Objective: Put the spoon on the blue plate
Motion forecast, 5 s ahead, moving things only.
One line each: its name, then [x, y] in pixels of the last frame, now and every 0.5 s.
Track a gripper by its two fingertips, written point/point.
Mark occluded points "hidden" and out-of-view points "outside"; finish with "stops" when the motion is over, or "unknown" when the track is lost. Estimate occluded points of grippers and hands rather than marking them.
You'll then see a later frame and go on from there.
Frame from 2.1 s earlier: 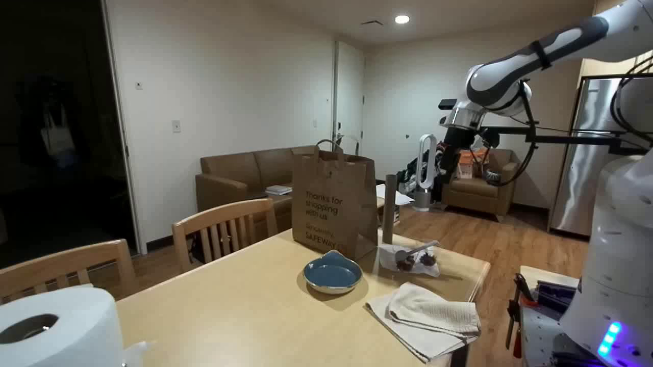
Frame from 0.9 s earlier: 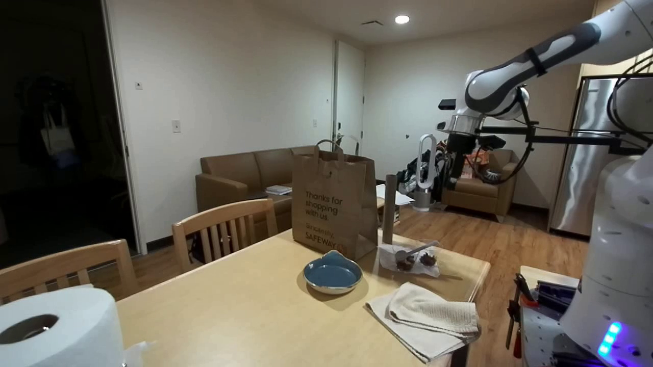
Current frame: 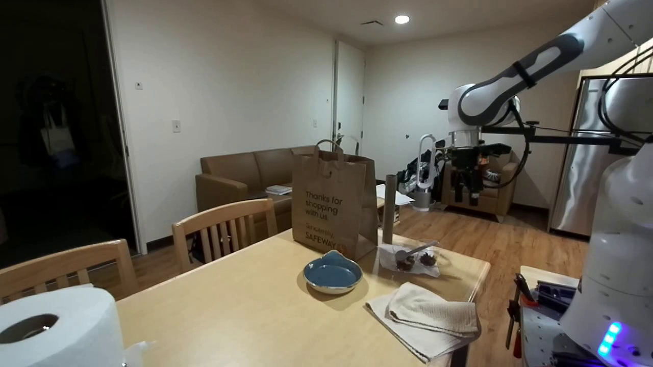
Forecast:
gripper: [460, 202]/[473, 206] [462, 208]/[480, 211] [455, 209]/[473, 214] [444, 209]/[468, 215] [435, 207]/[461, 215] [421, 214]/[449, 224] [423, 220]/[451, 229] [430, 228]/[458, 232] [431, 228]/[459, 231] [422, 224]/[447, 228] [422, 223]/[447, 227]

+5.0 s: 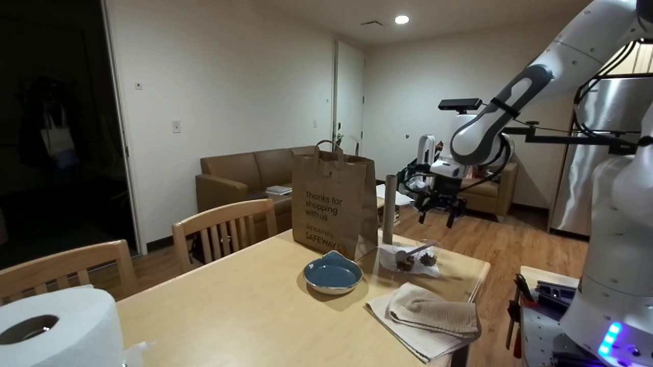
gripper: [422, 223]/[447, 227] [403, 219]/[427, 224] [405, 215]/[429, 222] [405, 219]/[428, 225] [409, 218]/[430, 224] [408, 217]/[429, 223] [416, 229]/[435, 235] [416, 229]/[435, 236] [421, 232]/[440, 240] [423, 237]/[438, 243] [426, 242]/[431, 244]

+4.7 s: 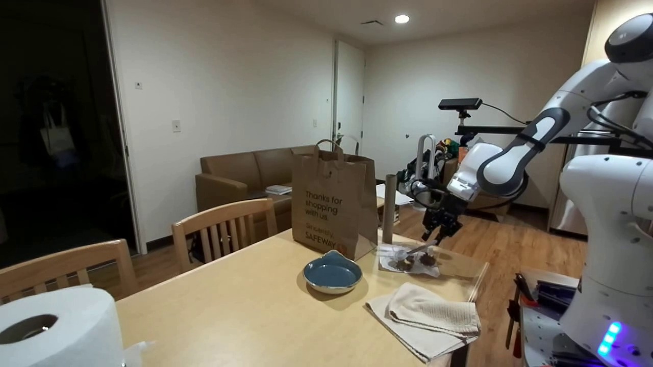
gray spoon: [414, 251] [411, 251] [404, 246] [391, 236] [382, 232] [370, 224] [362, 223] [364, 239] [373, 253] [388, 261] [397, 269]
gripper: [424, 240]/[435, 244] [426, 242]/[428, 243] [418, 236]/[420, 237] [404, 223]/[405, 223] [388, 218]/[390, 218] [368, 216]/[369, 216] [349, 194]/[350, 193] [352, 225]/[352, 224] [354, 230]/[354, 229] [379, 248]/[379, 247] [379, 248]/[379, 247]

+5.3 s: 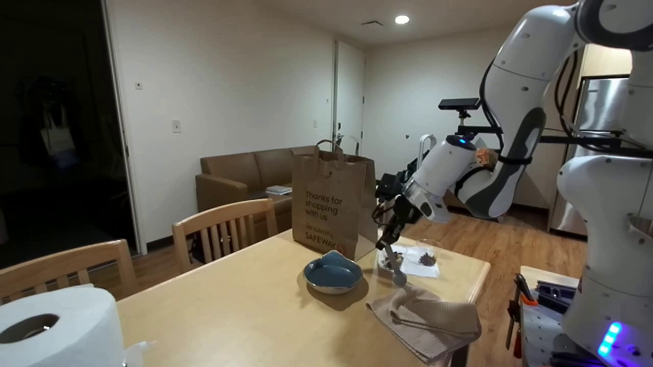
gray spoon: [397, 269] [365, 237] [332, 208] [328, 216] [329, 236] [333, 251] [337, 261] [335, 266] [324, 271] stops
gripper: [379, 248]/[379, 247] [353, 219]/[354, 218] [320, 185]/[320, 184] [315, 200]/[315, 199] [315, 219]/[315, 218] [320, 234]/[320, 233] [321, 245]/[321, 244] [321, 253]/[321, 247] [318, 253]/[318, 239] [326, 246]/[326, 231] [357, 273]/[353, 258]

